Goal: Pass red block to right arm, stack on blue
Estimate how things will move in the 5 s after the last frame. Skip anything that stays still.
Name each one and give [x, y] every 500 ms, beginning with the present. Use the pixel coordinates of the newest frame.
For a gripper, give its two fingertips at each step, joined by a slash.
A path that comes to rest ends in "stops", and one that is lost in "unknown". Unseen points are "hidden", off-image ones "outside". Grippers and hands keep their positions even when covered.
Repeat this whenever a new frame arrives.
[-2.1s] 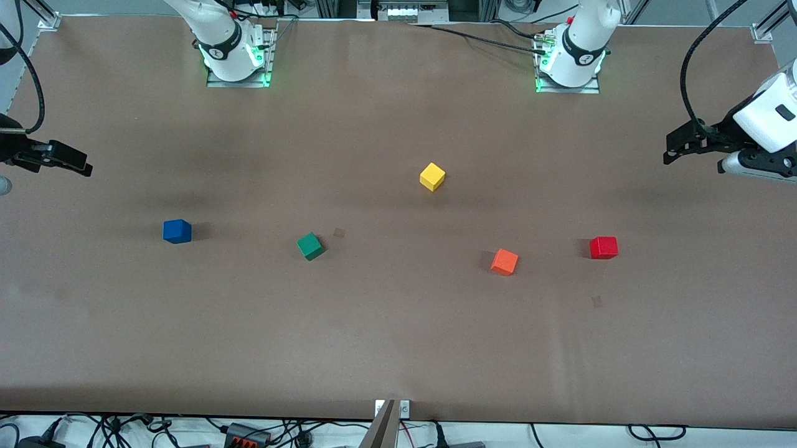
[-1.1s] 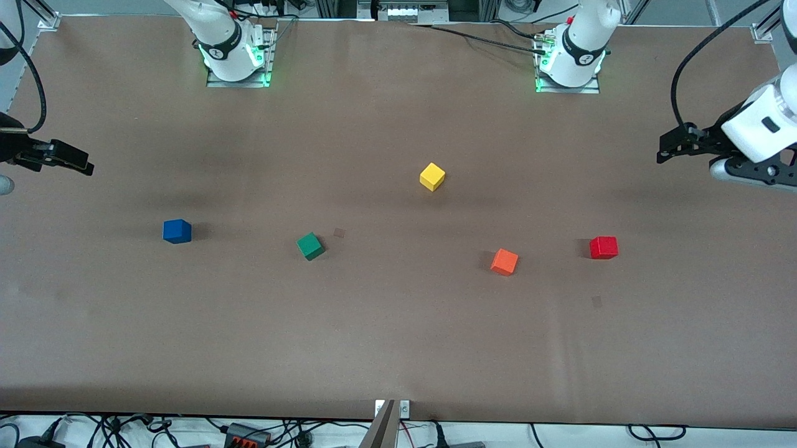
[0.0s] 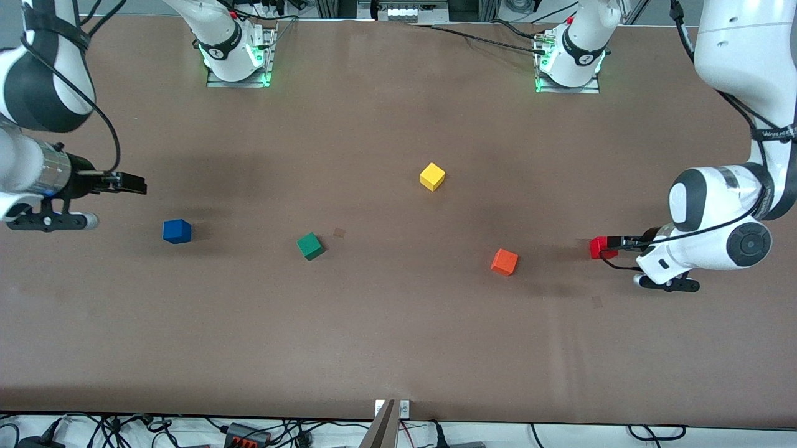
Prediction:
red block: [604, 248] [604, 248] [604, 248] [603, 248] [601, 248] [606, 245] [589, 239] [533, 234] [477, 232] [396, 225] [386, 223]
robot's left gripper: [609, 243]/[644, 246] [597, 249]/[630, 252] [590, 249]/[622, 252] [591, 248]/[616, 251] [591, 247]/[610, 249] [596, 241]/[616, 245] [586, 231]/[603, 245] [523, 221]/[529, 242] [479, 218]/[479, 244] [387, 213]/[391, 240] [381, 212]/[386, 238]
robot's right gripper: [99, 189]/[141, 189] [103, 194]/[145, 194] [118, 195]/[159, 193] [121, 195]/[162, 193] [127, 195]/[167, 193] [135, 195]/[175, 192] [137, 195]/[177, 192] [194, 202]/[221, 198] [257, 218]/[261, 220] [303, 227]/[290, 232] [341, 217]/[333, 219]

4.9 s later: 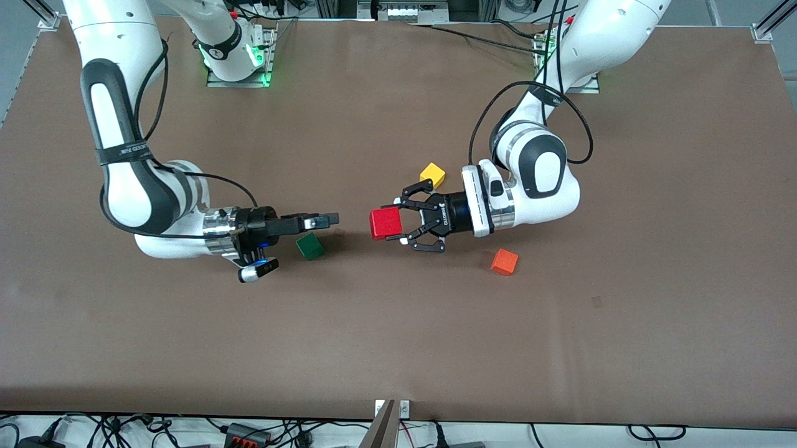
red block: [386, 223] [386, 223] [387, 223] [387, 224] [387, 224] [388, 224] [388, 224] [381, 224] [351, 229] [261, 242] [183, 236]
robot's left gripper: [381, 212]/[386, 238] [381, 212]/[386, 239] [382, 213]/[386, 239] [382, 214]/[386, 240] [382, 214]/[386, 240] [382, 214]/[386, 240] [381, 205]/[387, 242] [397, 198]/[400, 243] [456, 206]/[453, 251] [474, 206]/[476, 245] [514, 224]/[523, 260]
robot's right gripper: [336, 217]/[327, 220] [352, 224]/[352, 221] [370, 225]/[376, 221] [374, 226]/[381, 223] [378, 225]/[384, 223] [382, 225]/[387, 223] [383, 224]/[388, 222] [383, 224]/[388, 223] [351, 229]/[356, 227] [253, 244]/[264, 242] [169, 236]/[187, 233]

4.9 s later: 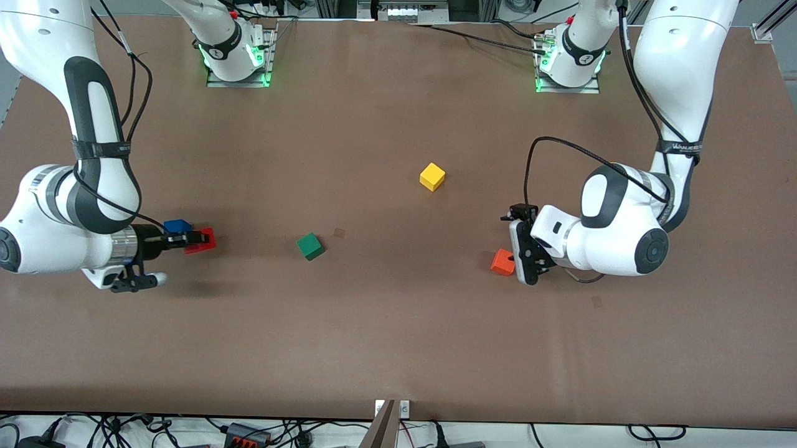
red block: [201, 239] [147, 230] [149, 222] [160, 220] stops
robot's left gripper: [502, 219]/[508, 255] [563, 225]/[577, 260] [614, 193]/[646, 224] [642, 172]/[691, 178] [660, 161]/[708, 157] [643, 165]/[690, 163] [645, 157]/[692, 154] stops
robot's right gripper: [190, 241]/[206, 238] [132, 232]/[153, 229] [139, 222]/[160, 222] [150, 219]/[170, 220] [152, 219]/[172, 219] [153, 219]/[173, 220] [153, 220]/[176, 220] [129, 222]/[165, 222] [92, 213]/[133, 215] [50, 204]/[97, 207] [22, 201]/[72, 207]

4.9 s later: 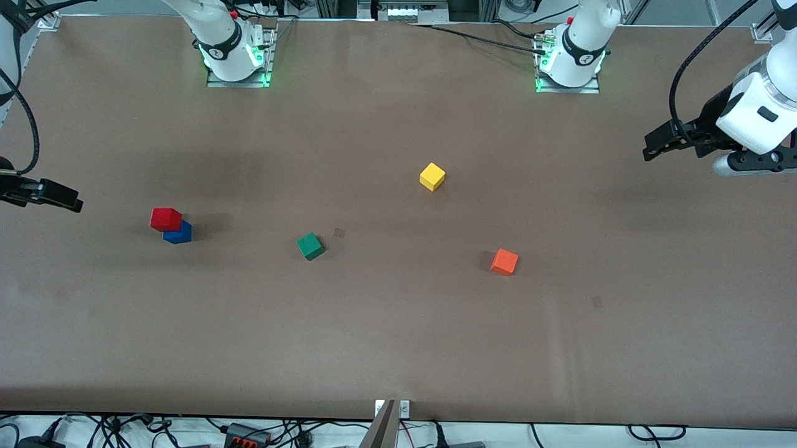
robot's right gripper: [28, 201]/[77, 207] [8, 201]/[59, 206] [22, 190]/[71, 194] [36, 177]/[83, 180] [36, 182]/[84, 185] [40, 181]/[89, 184] [41, 180]/[90, 183] [46, 174]/[95, 176] stops

